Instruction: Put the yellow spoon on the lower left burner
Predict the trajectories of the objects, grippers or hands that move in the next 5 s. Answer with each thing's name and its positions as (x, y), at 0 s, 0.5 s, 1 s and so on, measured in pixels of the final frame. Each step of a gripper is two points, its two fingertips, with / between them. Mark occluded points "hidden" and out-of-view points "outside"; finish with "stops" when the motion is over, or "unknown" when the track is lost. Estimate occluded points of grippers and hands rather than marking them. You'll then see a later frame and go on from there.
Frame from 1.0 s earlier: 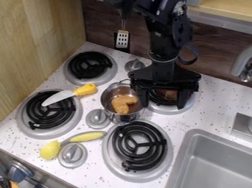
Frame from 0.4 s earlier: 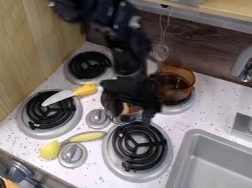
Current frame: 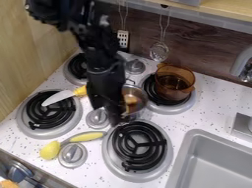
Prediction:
yellow spoon: (71, 142) (71, 142) (71, 142) (69, 140) (62, 138) (54, 128) (49, 115) (44, 107) (38, 99) (35, 93) (37, 96)
black robot gripper: (96, 109)/(115, 126) (81, 116)/(93, 136) (82, 125)/(91, 144) (85, 130)/(90, 140) (83, 133)/(87, 138) (78, 121)/(82, 126) (72, 106)/(76, 111) (62, 98)/(67, 102) (53, 90)/(58, 94) (45, 83)/(51, 88) (41, 81)/(52, 89)

